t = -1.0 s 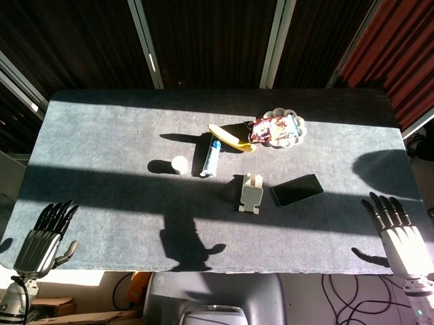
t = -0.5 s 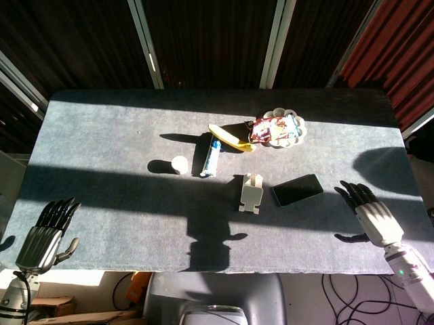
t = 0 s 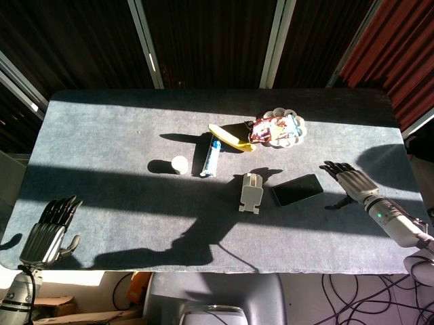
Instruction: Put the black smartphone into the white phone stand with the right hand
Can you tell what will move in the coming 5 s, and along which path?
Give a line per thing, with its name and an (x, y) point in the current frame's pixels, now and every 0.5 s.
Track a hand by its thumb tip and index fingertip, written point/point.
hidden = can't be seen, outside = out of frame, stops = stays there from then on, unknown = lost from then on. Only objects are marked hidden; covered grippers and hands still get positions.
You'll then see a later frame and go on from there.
black smartphone: (298, 190) (298, 190) (297, 190) (297, 191) (295, 193) (293, 195) (292, 198) (291, 199) (295, 192) (294, 179) (280, 177)
right robot hand: (325, 207)/(319, 167) (318, 202)/(306, 167) (311, 204)/(301, 179) (307, 204)/(300, 177) (305, 205)/(298, 179) (303, 206)/(296, 181) (303, 208)/(295, 182) (302, 209)/(294, 182) (305, 202)/(296, 176) (303, 189)/(294, 165) (288, 186)/(271, 165)

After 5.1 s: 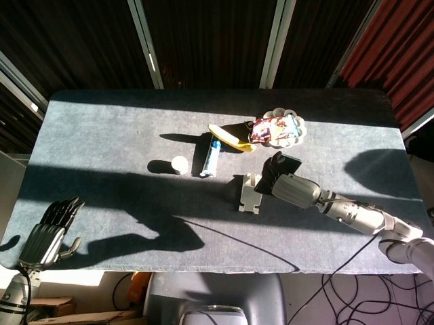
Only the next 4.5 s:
black smartphone: (277, 176) (261, 183) (255, 189) (253, 191) (253, 191) (254, 191) stops
left robot hand: (80, 238)/(85, 202) (79, 239)/(85, 203) (78, 240)/(84, 204) (79, 240)/(83, 205) (79, 240)/(83, 205) (79, 240)/(83, 204) (79, 240)/(83, 204) (79, 240)/(83, 204) (76, 240)/(80, 203) (73, 238)/(75, 202)
right robot hand: (285, 186)/(267, 165) (271, 190)/(246, 173) (266, 193)/(238, 178) (264, 195)/(236, 181) (265, 195)/(236, 181) (267, 194)/(237, 180) (270, 192)/(239, 179) (272, 191)/(233, 181) (275, 194)/(239, 178) (279, 200)/(254, 172)

